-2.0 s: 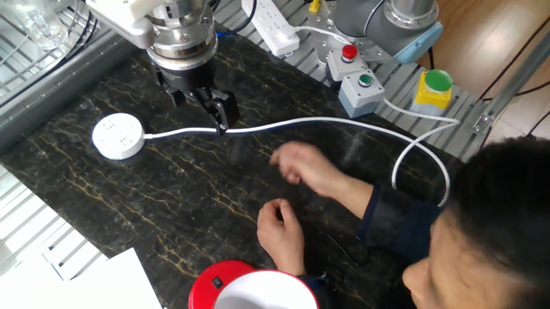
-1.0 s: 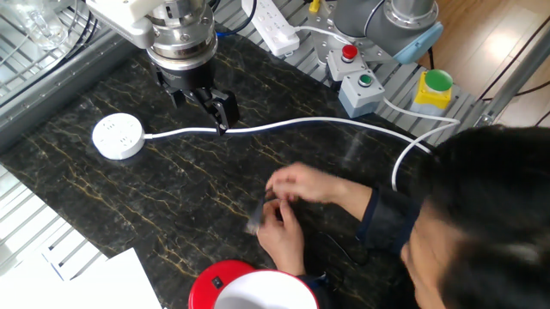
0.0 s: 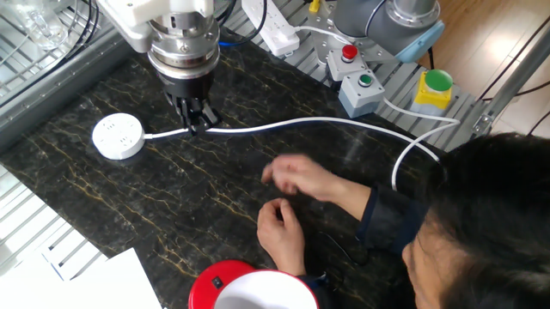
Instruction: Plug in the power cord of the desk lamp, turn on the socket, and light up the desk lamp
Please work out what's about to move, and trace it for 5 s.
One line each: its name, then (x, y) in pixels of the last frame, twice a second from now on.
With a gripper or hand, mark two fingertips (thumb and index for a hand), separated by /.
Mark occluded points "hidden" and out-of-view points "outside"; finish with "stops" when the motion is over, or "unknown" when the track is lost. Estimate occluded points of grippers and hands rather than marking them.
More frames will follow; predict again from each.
black power plug: (247, 161) (246, 144) (245, 144) (219, 185) (230, 227) (246, 210) (245, 208) (239, 213) (237, 209) (232, 203) (218, 180)
black robot gripper: (198, 119)/(194, 134) (201, 119)/(188, 133) (201, 119)/(187, 134) (198, 130)/(180, 146) (213, 154)/(204, 173) (228, 172)/(216, 188) (230, 181)/(217, 198) (231, 190)/(219, 205) (231, 195)/(218, 210) (228, 192)/(214, 207) (222, 182)/(210, 197)
hand on the left: (284, 201)/(277, 201) (284, 201)/(278, 201) (284, 201)/(277, 201) (281, 202)/(275, 202) (269, 204)/(259, 206) (258, 204)/(244, 201) (251, 205)/(242, 197) (243, 209)/(237, 205) (250, 206)/(243, 204) (271, 202)/(266, 197) (276, 203)/(271, 198)
hand on the right: (272, 173)/(263, 180) (278, 154)/(266, 156) (276, 154)/(266, 156) (250, 173)/(243, 179) (246, 188)/(240, 191) (258, 189)/(253, 191) (255, 196)/(250, 194) (254, 207)/(250, 202) (253, 198)/(249, 195) (252, 179)/(246, 188) (245, 160)/(237, 166)

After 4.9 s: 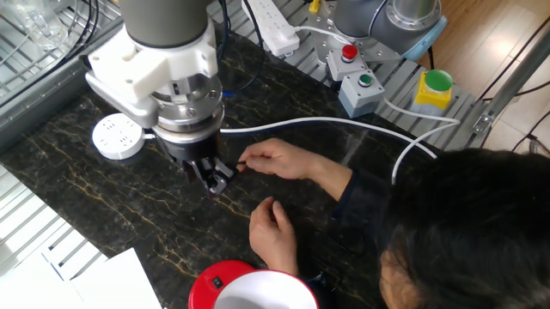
black power plug: (220, 180) (211, 177) (208, 176) (205, 175) (204, 174) (204, 174) (203, 174) (203, 174) (196, 168) (165, 141) (127, 112)
round white power socket: (119, 136) (119, 136) (119, 136) (119, 136) (119, 136) (119, 136) (119, 136) (119, 136) (119, 136) (119, 136) (144, 142)
black robot gripper: (223, 181)/(211, 197) (218, 184)/(206, 200) (215, 181)/(204, 197) (212, 179)/(202, 194) (210, 178)/(201, 192) (209, 178)/(201, 191) (206, 180)/(200, 192) (205, 182)/(198, 191) (199, 175)/(193, 184) (167, 148)/(162, 158) (129, 120)/(125, 129)
hand on the right: (247, 161)/(239, 167) (238, 154)/(231, 161) (230, 150)/(224, 157) (224, 146)/(220, 153) (222, 144)/(218, 152) (221, 144)/(217, 152) (219, 145)/(216, 150) (217, 146)/(214, 149) (215, 147)/(211, 145) (242, 151)/(237, 142) (280, 172)/(273, 165)

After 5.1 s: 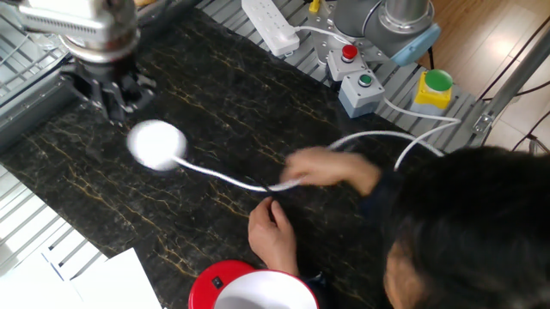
black power plug: (120, 107) (125, 106) (152, 127) (158, 143) (163, 135) (168, 121) (156, 127) (137, 141) (125, 134) (119, 126) (113, 132)
round white power socket: (156, 145) (175, 155) (148, 160) (148, 187) (153, 190) (159, 188) (157, 188) (139, 189) (132, 187) (129, 184) (124, 183)
black robot gripper: (122, 115)/(118, 124) (128, 112)/(123, 123) (156, 133)/(151, 143) (161, 150)/(156, 161) (167, 142)/(161, 153) (172, 128)/(166, 138) (161, 134)/(155, 145) (143, 148)/(137, 158) (131, 141)/(126, 152) (125, 133)/(120, 144) (119, 138)/(114, 148)
hand on the right: (288, 181)/(281, 178) (284, 154)/(294, 146) (246, 186)/(256, 178) (255, 173)/(265, 163) (260, 163)/(271, 152) (264, 153)/(277, 143) (263, 158)/(278, 148) (249, 164)/(262, 155) (242, 162)/(256, 153) (239, 157)/(253, 150) (235, 161)/(248, 153)

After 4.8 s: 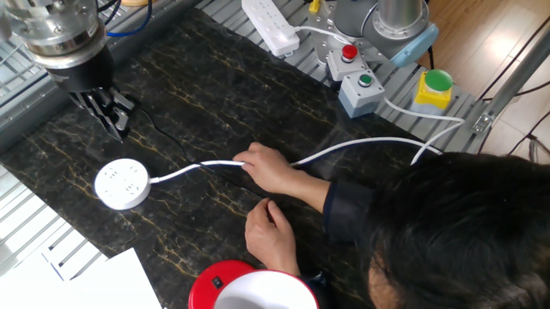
black power plug: (119, 125) (104, 141) (99, 151) (98, 156) (99, 161) (100, 173) (104, 180) (107, 181) stops
black robot gripper: (125, 132)/(120, 142) (110, 147)/(105, 157) (104, 157)/(99, 167) (103, 162)/(97, 171) (103, 166)/(98, 175) (106, 176)/(100, 186) (110, 183)/(104, 192) (114, 184)/(108, 193) stops
hand on the right: (233, 160)/(247, 152) (237, 163)/(250, 156) (241, 169)/(243, 162) (243, 173)/(237, 166) stops

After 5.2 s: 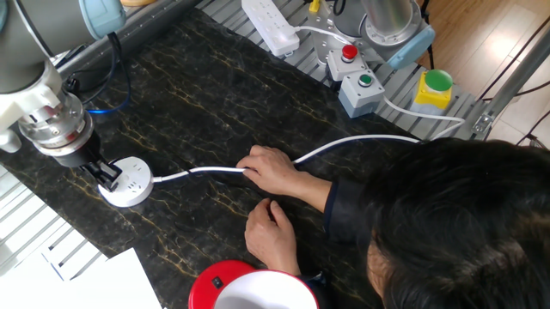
black robot gripper: (116, 182)/(110, 191) (116, 184)/(110, 193) (117, 185)/(111, 195) (109, 178)/(101, 191) (110, 183)/(99, 202) (125, 176)/(118, 185) (136, 168)/(132, 173) (138, 167)/(135, 172) (139, 173)/(136, 176) (141, 170)/(137, 174) (143, 169)/(140, 173)

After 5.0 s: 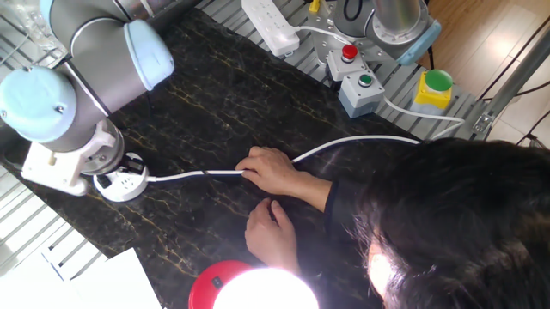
black robot gripper: (143, 169)/(140, 173) (145, 175)/(142, 180) (147, 180)/(143, 186) (153, 205)/(148, 211) (157, 222)/(151, 229) (160, 237)/(154, 243) (176, 263)/(169, 270) (204, 279)/(197, 285) (220, 283)/(213, 289) stops
hand on the left: (274, 202)/(268, 199) (275, 202)/(268, 199) (275, 203)/(268, 199) (281, 204)/(271, 199) (285, 204)/(273, 199) (286, 204)/(276, 200) (335, 231)/(323, 223) outside outside outside outside
hand on the right: (242, 174)/(235, 168) (239, 177)/(232, 168) (236, 179)/(228, 167) (223, 248)/(219, 232) (240, 265)/(237, 251) (299, 223)/(295, 218) (345, 239)/(340, 233) (342, 239)/(337, 237) stops

